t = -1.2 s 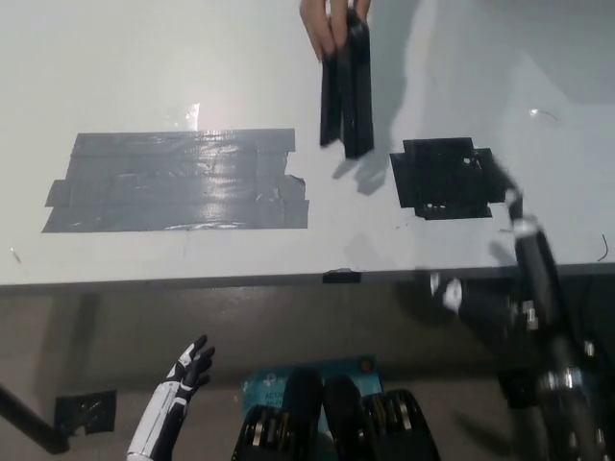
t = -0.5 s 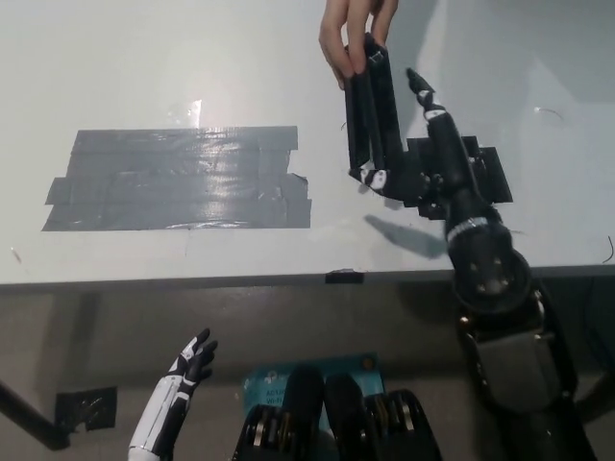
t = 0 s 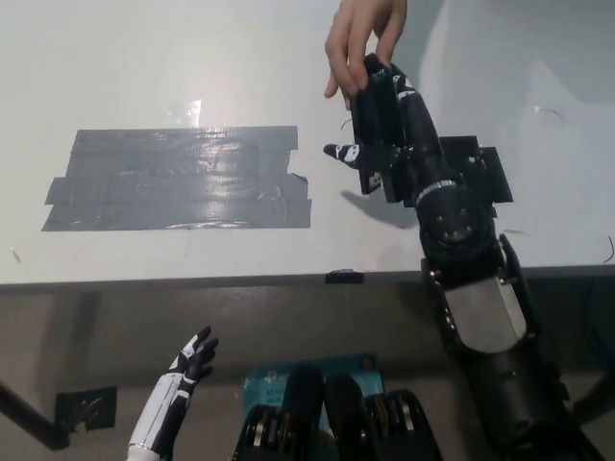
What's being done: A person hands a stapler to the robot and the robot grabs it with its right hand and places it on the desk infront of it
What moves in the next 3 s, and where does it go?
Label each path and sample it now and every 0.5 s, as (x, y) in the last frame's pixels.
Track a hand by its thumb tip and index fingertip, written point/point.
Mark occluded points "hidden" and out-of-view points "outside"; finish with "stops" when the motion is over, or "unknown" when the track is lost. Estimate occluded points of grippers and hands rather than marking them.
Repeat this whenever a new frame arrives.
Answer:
black stapler: (379, 128) (386, 161) (375, 159) (371, 171) (376, 202) (366, 207) (356, 216)
left robot hand: (217, 340)/(209, 327) (219, 333)/(209, 319) (220, 330)/(211, 316) (223, 329)/(214, 315) (226, 330)/(217, 314) (229, 331)/(220, 313) (233, 331)/(221, 311)
right robot hand: (325, 149)/(392, 65) (351, 152)/(398, 116) (342, 148)/(379, 108) (339, 166)/(367, 117) (353, 207)/(372, 147) (361, 203)/(381, 111) (371, 159)/(403, 34)
human hand: (383, 65)/(362, 87) (393, 73)/(366, 94) outside outside outside outside outside

